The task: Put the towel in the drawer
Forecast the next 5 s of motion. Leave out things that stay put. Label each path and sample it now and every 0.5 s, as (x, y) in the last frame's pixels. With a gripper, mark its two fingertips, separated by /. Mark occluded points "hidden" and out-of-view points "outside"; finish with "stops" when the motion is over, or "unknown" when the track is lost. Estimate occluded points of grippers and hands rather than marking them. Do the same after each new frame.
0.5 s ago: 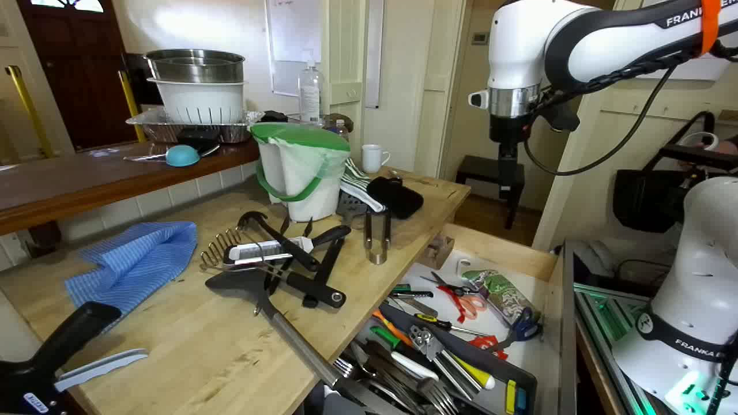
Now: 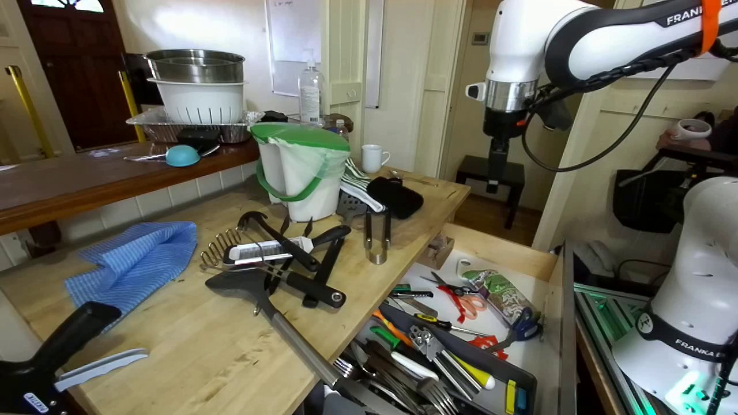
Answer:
green and white striped towel: (364, 188) (364, 188) (364, 188) (364, 188) (364, 188) (364, 188) (364, 188) (364, 188) (368, 183) (392, 180) (414, 185)
black oven mitt: (395, 197) (395, 197) (395, 197) (395, 197) (395, 197) (395, 197) (395, 197) (395, 196) (400, 183) (430, 171) (457, 172)
gripper: (493, 171)/(490, 191) (438, 150)/(427, 165) (428, 159)/(415, 172) (413, 157)/(394, 168) (416, 179)/(396, 194) (411, 184)/(391, 200) (399, 187)/(379, 202) (394, 194)/(384, 203) (394, 184)/(388, 188) (430, 168)/(425, 173) (458, 168)/(453, 173)

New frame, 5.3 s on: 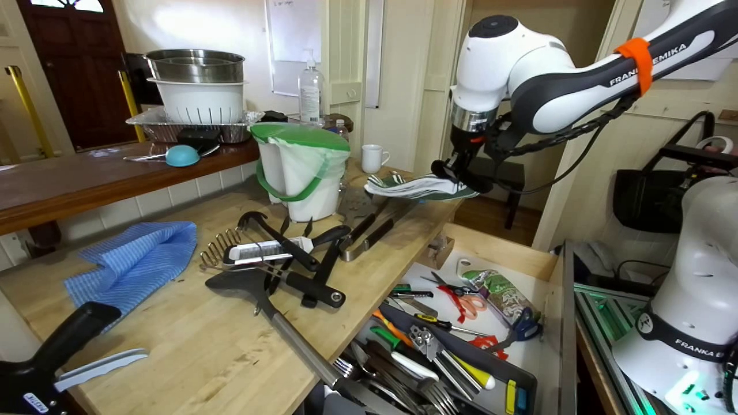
green and white striped towel: (420, 188) (443, 208) (484, 233) (484, 259) (486, 271) (492, 261) (495, 241) (490, 201) (482, 213) (480, 240) (482, 263)
black oven mitt: (462, 176) (489, 192) (534, 203) (517, 212) (511, 215) (523, 207) (532, 192) (529, 163) (521, 185) (515, 230) (511, 275)
gripper: (461, 174)/(456, 180) (477, 190)/(474, 196) (534, 202)/(534, 209) (523, 224)/(521, 231) (501, 192)/(495, 197) (517, 184)/(511, 189) (526, 195)/(520, 200) (530, 149)/(522, 153) (513, 178)/(504, 179) (512, 198)/(503, 199) (510, 241)/(501, 242)

